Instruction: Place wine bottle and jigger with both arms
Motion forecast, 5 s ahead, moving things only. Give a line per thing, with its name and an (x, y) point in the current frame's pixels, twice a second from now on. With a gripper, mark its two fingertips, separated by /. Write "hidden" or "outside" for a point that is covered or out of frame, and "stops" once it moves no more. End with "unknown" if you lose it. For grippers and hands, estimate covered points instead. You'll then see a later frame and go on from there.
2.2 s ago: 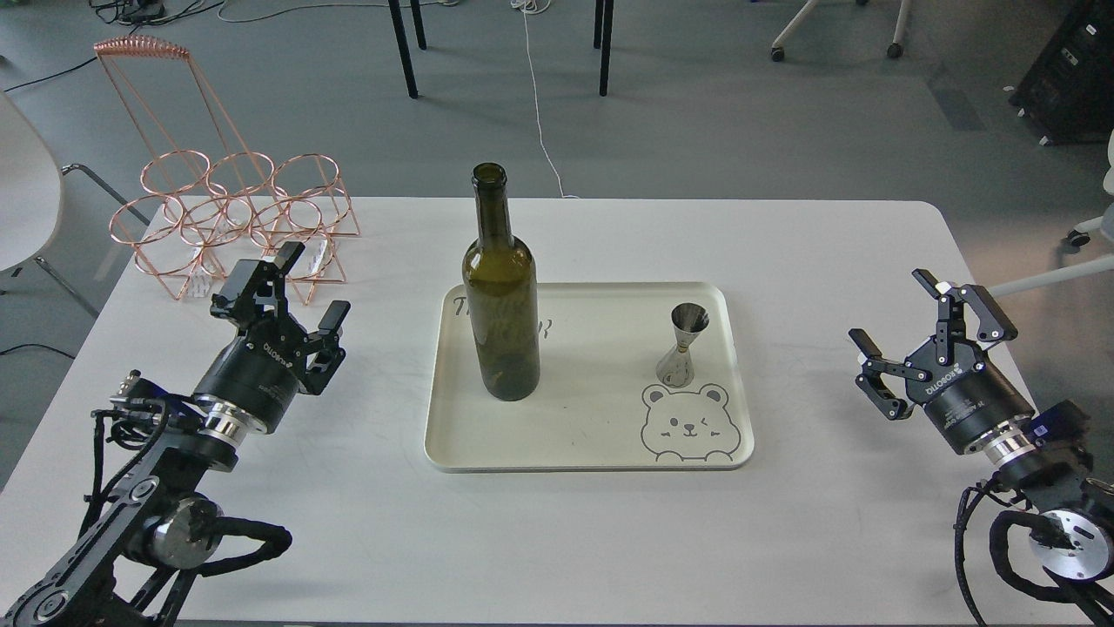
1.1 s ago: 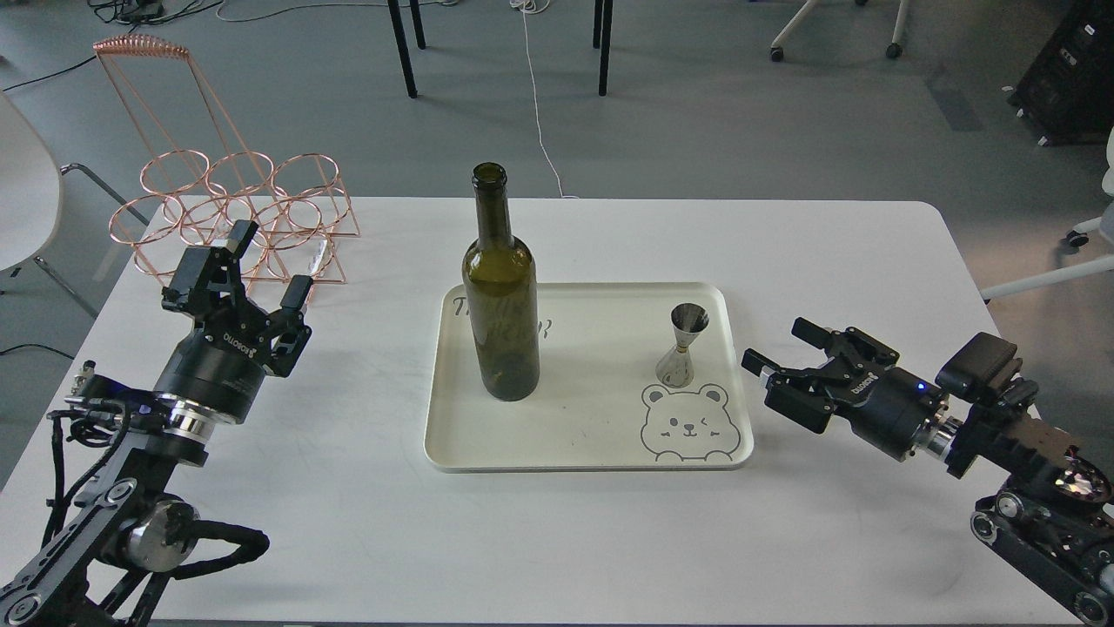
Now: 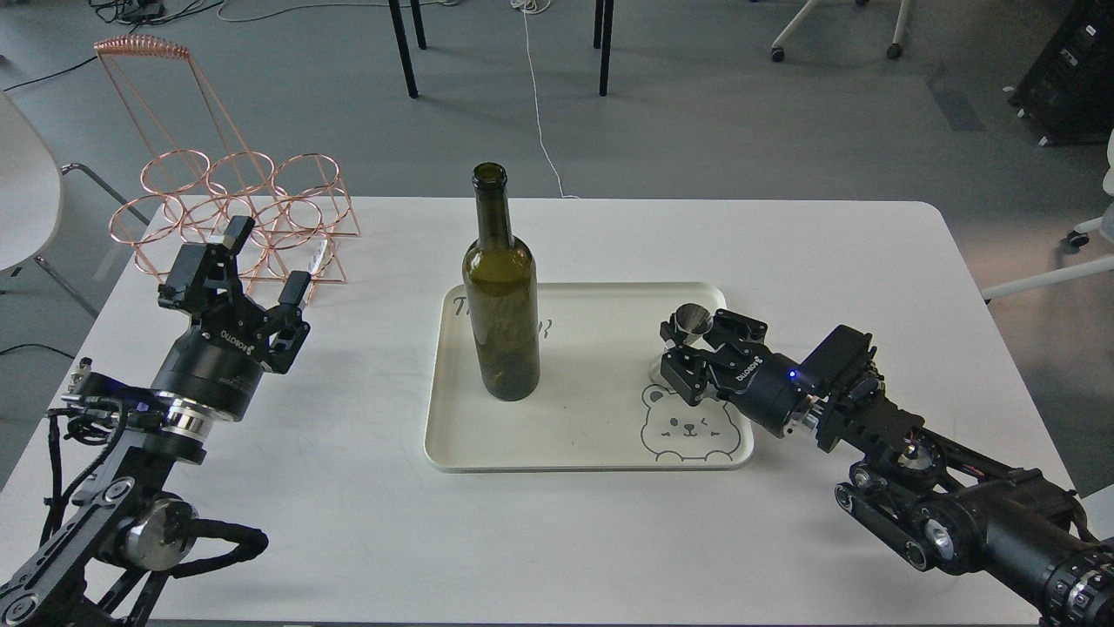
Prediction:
steel jigger: (684, 345) (771, 281) (896, 317) (899, 339) stops
robot's left gripper: (243, 218)/(301, 268) (245, 217)/(302, 267) (251, 216)/(308, 266) (252, 215)/(310, 266) (253, 215)/(310, 266) (253, 214)/(310, 264) (242, 206)/(300, 257) (333, 218)/(330, 241) (453, 237)/(406, 190) (499, 227)/(453, 180) (538, 209)/(507, 179)
robot's right gripper: (657, 330)/(665, 324) (757, 247)/(766, 242) (876, 288)/(887, 286) (867, 309)/(882, 307) (848, 324)/(898, 317) (920, 362)/(977, 350) (864, 271)/(878, 307) (820, 235)/(782, 297) stops

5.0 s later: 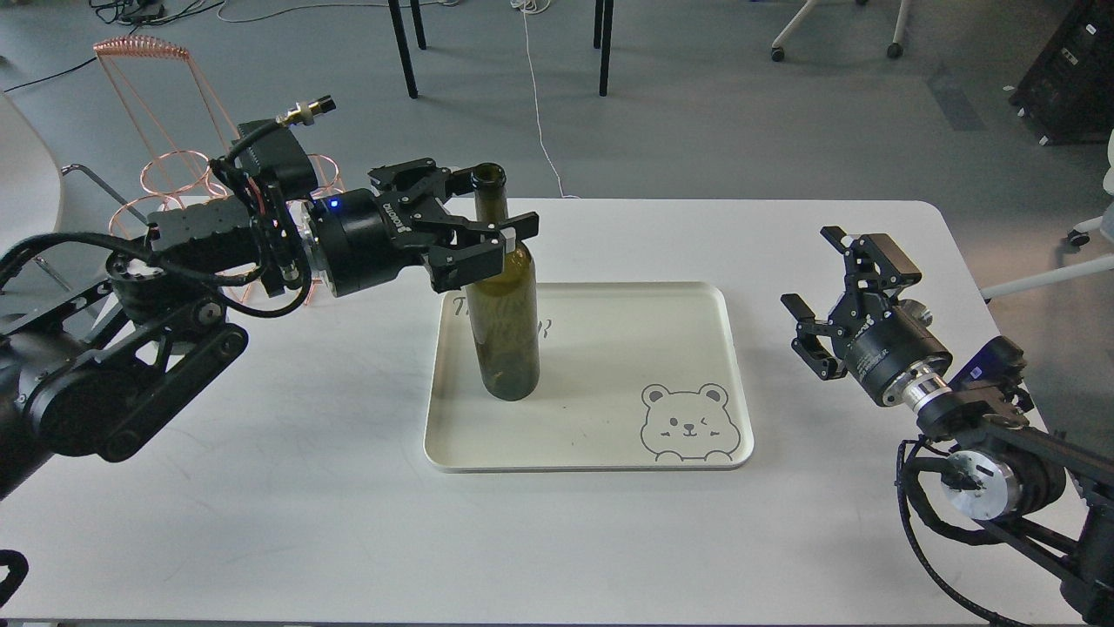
dark green wine bottle: (501, 300) (511, 244) (423, 110) (332, 85) (255, 101) (256, 113) (258, 132) (261, 161) (271, 189) (275, 200) (275, 200)
robot's left gripper: (538, 209)/(508, 179) (537, 169)/(532, 164) outside outside outside outside outside (241, 39)/(231, 36) (256, 73)/(238, 68) (276, 93)/(217, 79) (251, 97)/(191, 90)

